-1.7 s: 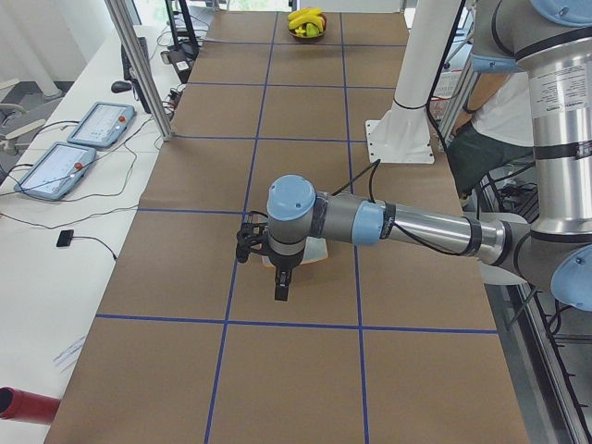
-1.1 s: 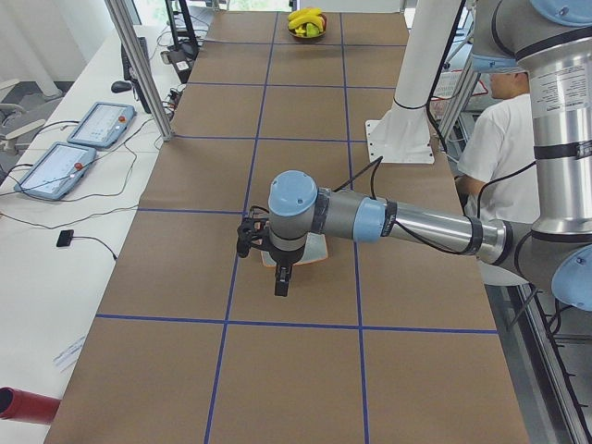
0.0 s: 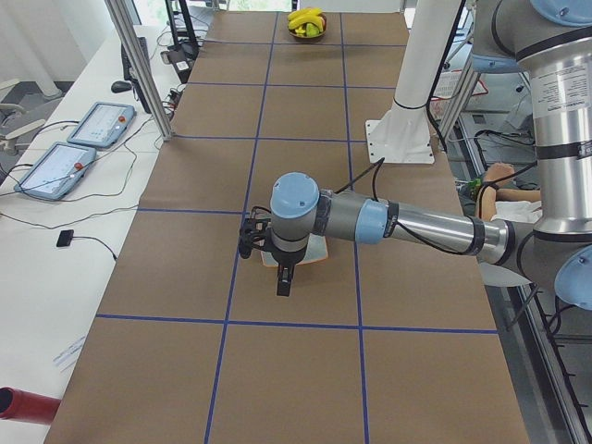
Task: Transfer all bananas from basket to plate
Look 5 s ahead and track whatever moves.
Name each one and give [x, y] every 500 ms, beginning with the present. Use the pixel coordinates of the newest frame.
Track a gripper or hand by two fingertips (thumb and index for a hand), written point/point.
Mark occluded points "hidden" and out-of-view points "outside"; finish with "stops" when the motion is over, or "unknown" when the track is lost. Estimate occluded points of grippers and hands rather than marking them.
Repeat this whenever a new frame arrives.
yellow banana: [304, 13] [304, 13] [304, 13] [304, 13] [304, 13] [304, 13] [303, 13] [303, 14] [300, 15] [297, 16] [289, 25]
person's right hand: [507, 172]/[512, 168] [506, 165]/[511, 161] [509, 159]/[513, 153] [518, 153]/[521, 146] [527, 146]/[529, 138] [520, 153]/[520, 146] [500, 171]/[498, 166] [480, 189]/[475, 185] [476, 193]/[470, 190] [477, 193]/[470, 190] [501, 181]/[496, 176]
robot's left gripper: [283, 291]/[288, 259] [284, 290]/[288, 258] [285, 288]/[288, 255] [286, 283]/[288, 251] [287, 281]/[290, 248] [294, 279]/[295, 247] [294, 279]/[296, 247] [295, 280]/[296, 247] [295, 280]/[296, 247] [294, 279]/[296, 246] [280, 263]/[280, 231]
robot's right gripper: [296, 9]/[297, 3] [305, 11]/[306, 4] [312, 12]/[313, 3] [316, 16]/[317, 6] [320, 18]/[321, 7] [317, 22]/[319, 12] [317, 26]/[319, 17] [317, 26]/[318, 21] [317, 24]/[318, 20] [316, 22]/[317, 18] [304, 23]/[304, 20]

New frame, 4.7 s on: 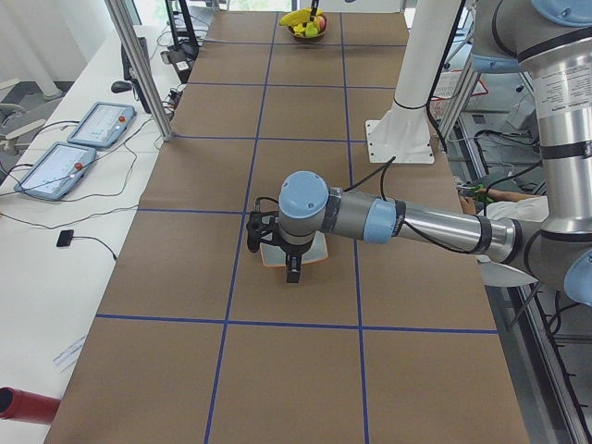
yellow banana: [296, 17] [283, 32] [270, 47] [266, 62] [271, 77] [275, 92] [278, 96] [280, 95] stops
person's right hand: [477, 193]/[470, 190] [520, 171]/[517, 165] [562, 148]/[564, 141] [583, 137]/[587, 128] [583, 136]/[587, 128] [583, 135]/[587, 127] [576, 137]/[581, 127] [567, 139]/[573, 127] [562, 139]/[568, 128] [560, 139]/[567, 128] [551, 142]/[557, 131]
person's left hand: [466, 199]/[461, 196] outside outside outside outside [481, 182]/[470, 182] [481, 185]/[471, 184] [481, 189]/[473, 187] stops
robot's left gripper: [291, 276]/[292, 243] [270, 249]/[268, 217] [259, 211]/[254, 181] [250, 177]/[242, 151] [259, 145]/[248, 122] [258, 129]/[245, 108] [257, 118]/[243, 98] [263, 114]/[250, 94] [269, 112]/[257, 93] [267, 107]/[260, 95] [266, 105]/[261, 96]
robot's right gripper: [312, 21]/[312, 18] [298, 28]/[297, 25] [285, 47]/[283, 45] [284, 72]/[281, 69] [290, 94]/[288, 92] [290, 103]/[288, 101] [293, 105]/[293, 104] stops

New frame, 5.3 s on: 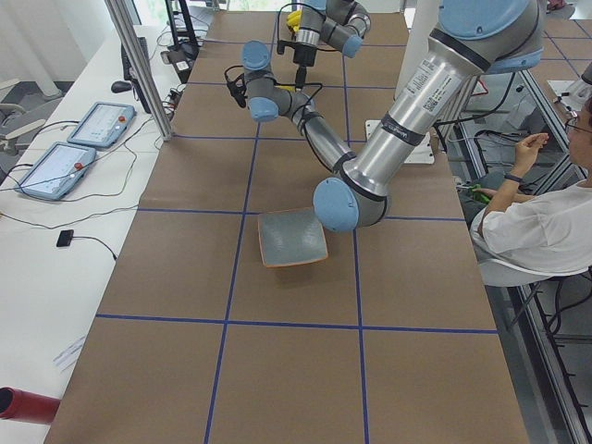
yellow banana: [281, 92] [281, 115] [281, 140] [287, 186] [291, 218] [292, 228] [294, 238] [293, 244] [292, 244] [289, 236] [289, 235]
person's right hand: [542, 144]/[548, 135] [551, 144]/[557, 134] [560, 143]/[565, 132] [560, 142]/[566, 131] [561, 140]/[567, 128] [564, 136]/[569, 121] [566, 131]/[572, 115] outside outside outside outside
robot's left gripper: [266, 104]/[261, 96] [268, 111]/[263, 103] [271, 145]/[266, 136] [275, 197]/[271, 188] [280, 231]/[276, 222] [282, 238]/[278, 230] [282, 244]/[280, 237] [282, 249]/[280, 241] [281, 251]/[279, 244] [282, 255]/[277, 240] [279, 242]/[272, 222]
robot's right gripper: [295, 100]/[295, 101] [296, 86]/[296, 87] [284, 72]/[287, 72] [278, 64]/[282, 62] stops

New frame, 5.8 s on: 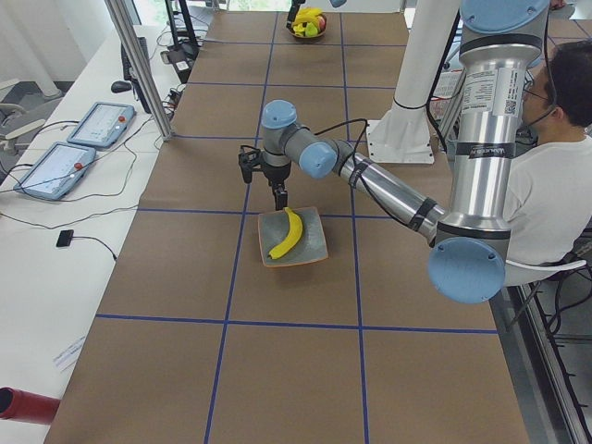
yellow banana: [302, 19] [302, 19] [302, 19] [302, 19] [302, 19] [301, 18] [301, 18] [300, 18] [297, 16] [288, 22] [275, 33]
robot's left gripper: [278, 209]/[272, 187] [277, 206]/[271, 184] [273, 205]/[269, 181] [271, 205]/[268, 180] [271, 205]/[268, 181] [271, 204]/[268, 180] [272, 203]/[268, 179] [272, 201]/[268, 177] [272, 200]/[268, 176] [273, 200]/[269, 176] [269, 193]/[264, 169]
robot's right gripper: [289, 29]/[293, 23] [306, 11]/[311, 3] [317, 12]/[320, 3] [320, 15]/[322, 7] [320, 17]/[321, 11] [317, 21]/[319, 15] [316, 24]/[319, 18] [316, 24]/[317, 21] [313, 22]/[313, 19] [309, 18]/[310, 16] [297, 20]/[297, 19]

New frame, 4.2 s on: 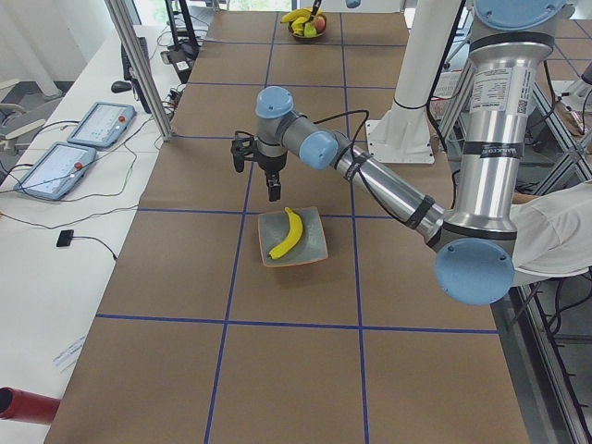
yellow banana: [296, 15] [283, 26] [271, 36] [263, 47] [261, 58] [259, 69] [263, 72] [265, 73] [265, 71] [265, 69] [265, 77]
robot's left gripper: [272, 200]/[269, 176] [273, 199]/[269, 175] [266, 185]/[260, 161] [263, 149]/[254, 127] [271, 114]/[261, 94] [263, 93]/[253, 73] [260, 79]/[250, 60] [260, 80]/[251, 61] [262, 80]/[254, 62] [260, 75]/[256, 67] [261, 74]/[257, 65]
robot's right gripper: [311, 21]/[312, 18] [307, 17]/[308, 15] [290, 27]/[290, 26] [276, 61]/[275, 60] [275, 68]/[275, 68] [279, 69]/[280, 69] [282, 73]/[283, 73] [285, 73]/[286, 73] [286, 70]/[286, 70] stops

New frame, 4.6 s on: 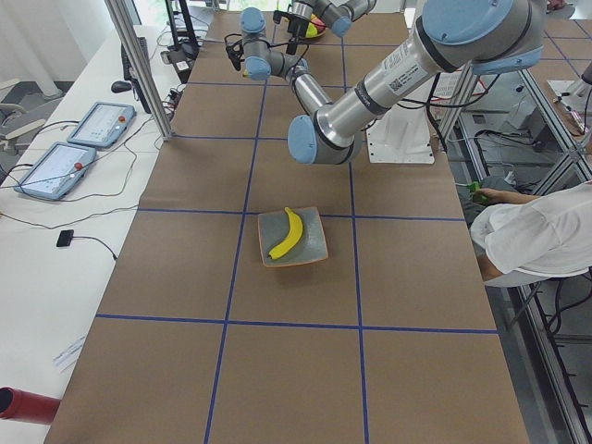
yellow banana: [265, 68] [265, 79] [265, 89] [265, 99] [274, 144] [281, 184] [282, 205] [283, 227] [284, 238] stops
robot's left gripper: [260, 75]/[256, 66] [261, 74]/[257, 65] [262, 78]/[258, 70] [259, 104]/[255, 95] [263, 155]/[259, 145] [269, 193]/[264, 184] [271, 228]/[267, 218] [271, 242]/[267, 232] [274, 245]/[270, 235] [272, 243]/[268, 233] [272, 248]/[268, 237]
robot's right gripper: [285, 69]/[286, 70] [284, 66]/[286, 67] [282, 52]/[285, 54] [278, 38]/[283, 40] [276, 36]/[282, 37] stops

